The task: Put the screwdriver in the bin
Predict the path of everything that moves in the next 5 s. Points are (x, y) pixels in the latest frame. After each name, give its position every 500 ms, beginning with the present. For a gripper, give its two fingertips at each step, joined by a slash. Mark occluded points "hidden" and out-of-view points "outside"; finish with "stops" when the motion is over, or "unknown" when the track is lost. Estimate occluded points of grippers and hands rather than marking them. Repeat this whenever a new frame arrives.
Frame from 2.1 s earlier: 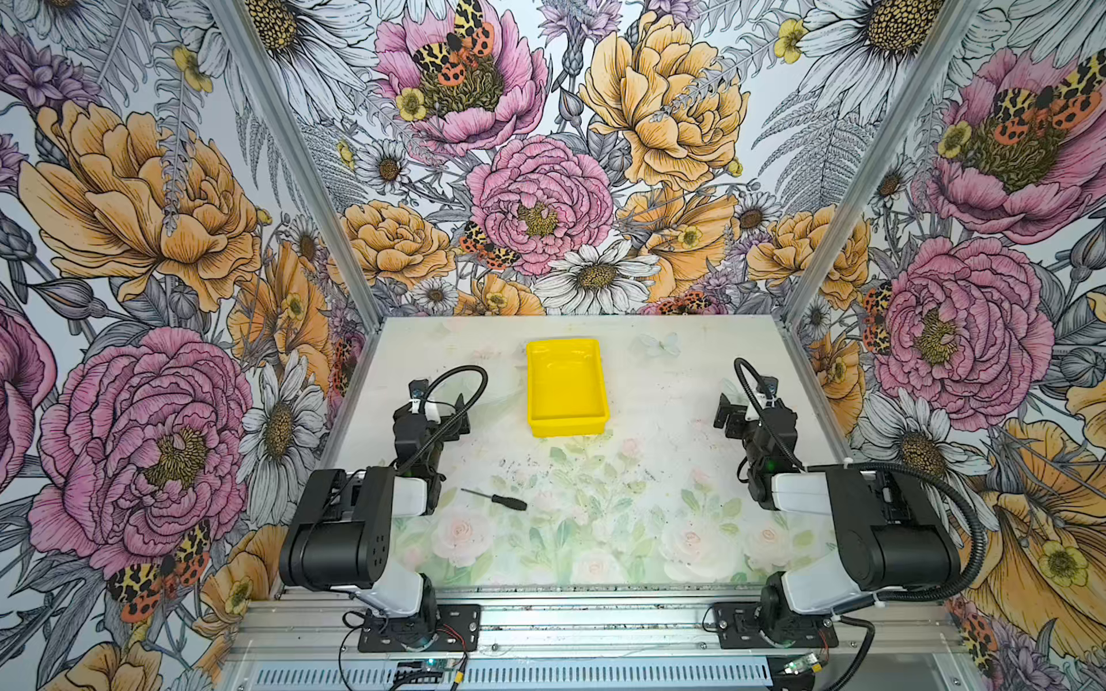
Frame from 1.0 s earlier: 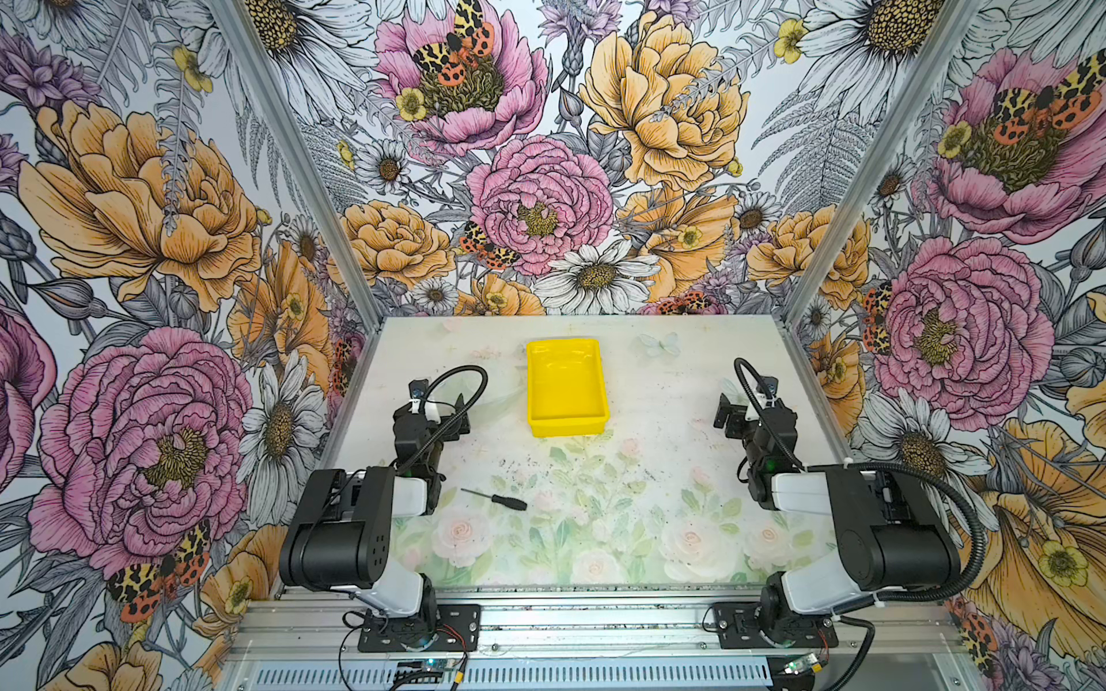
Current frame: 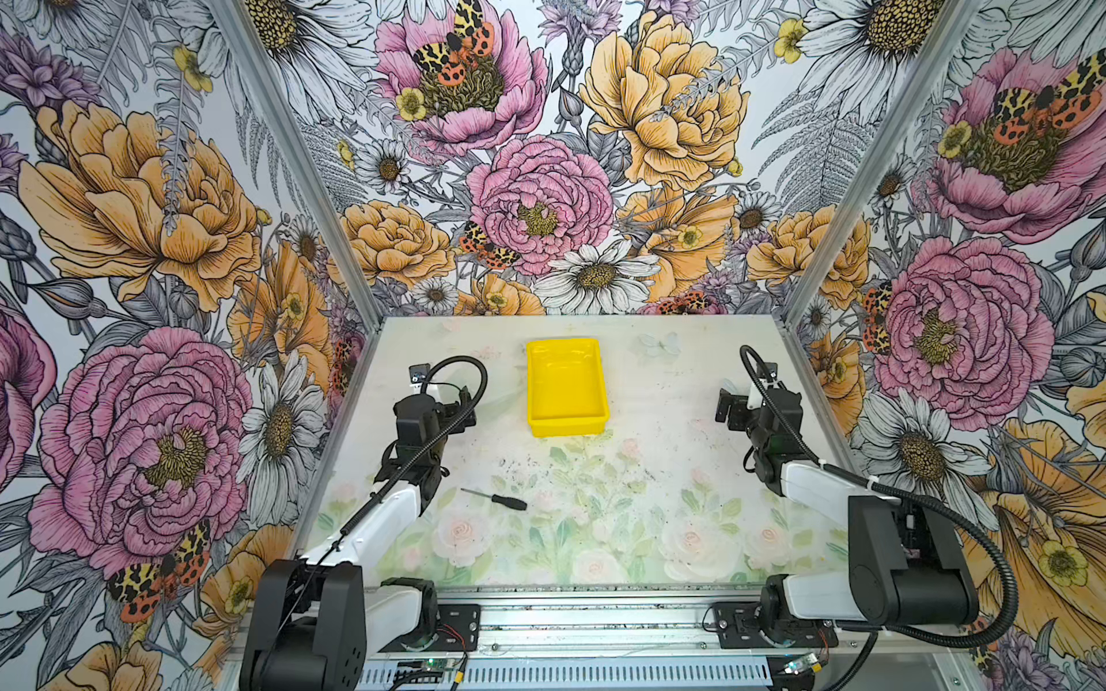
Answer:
robot's left gripper: (421, 396)/(466, 390) (435, 419)/(478, 401) (461, 470)/(502, 448) (483, 495)/(521, 473) (483, 511)/(515, 491) (491, 511)/(517, 497) (506, 503)/(515, 498) (512, 491)/(520, 487) (523, 420)/(531, 417) (549, 388)/(558, 387) (551, 387)/(559, 386)
robot's right gripper: (722, 392)/(767, 395) (702, 402)/(746, 403) (666, 411)/(708, 404) (655, 422)/(697, 408) (644, 434)/(683, 412) (641, 440)/(680, 417) (642, 439)/(680, 414) (647, 435)/(686, 411) stops

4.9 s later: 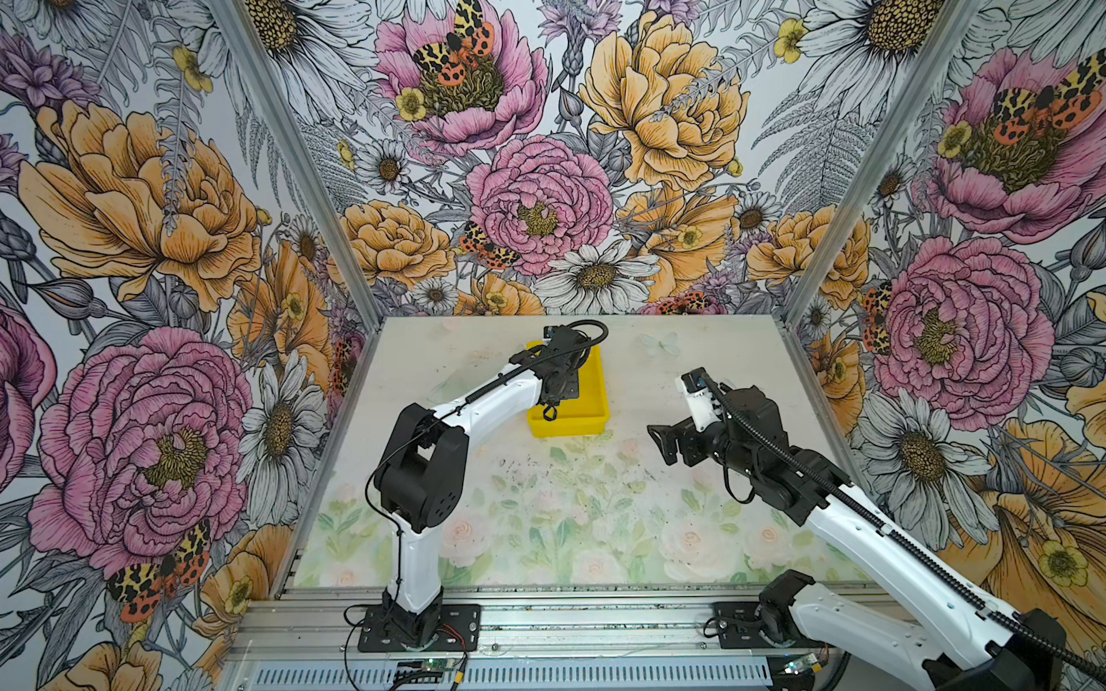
robot's left gripper: (552, 385)/(560, 384) (550, 388)/(557, 388) (551, 400)/(558, 400) (552, 397)/(559, 397) (545, 386)/(567, 384) (510, 368)/(553, 366) (435, 435)/(483, 429) (403, 454)/(454, 447) (415, 440)/(462, 436) (422, 393)/(465, 391) (423, 404)/(465, 402)
robot's right gripper: (649, 429)/(690, 408) (652, 427)/(694, 407) (659, 425)/(702, 407) (667, 422)/(711, 406) (667, 421)/(711, 406) (676, 411)/(723, 401) (704, 424)/(754, 425) (720, 451)/(772, 449) (729, 436)/(778, 440) (719, 403)/(763, 406) (720, 400)/(764, 403)

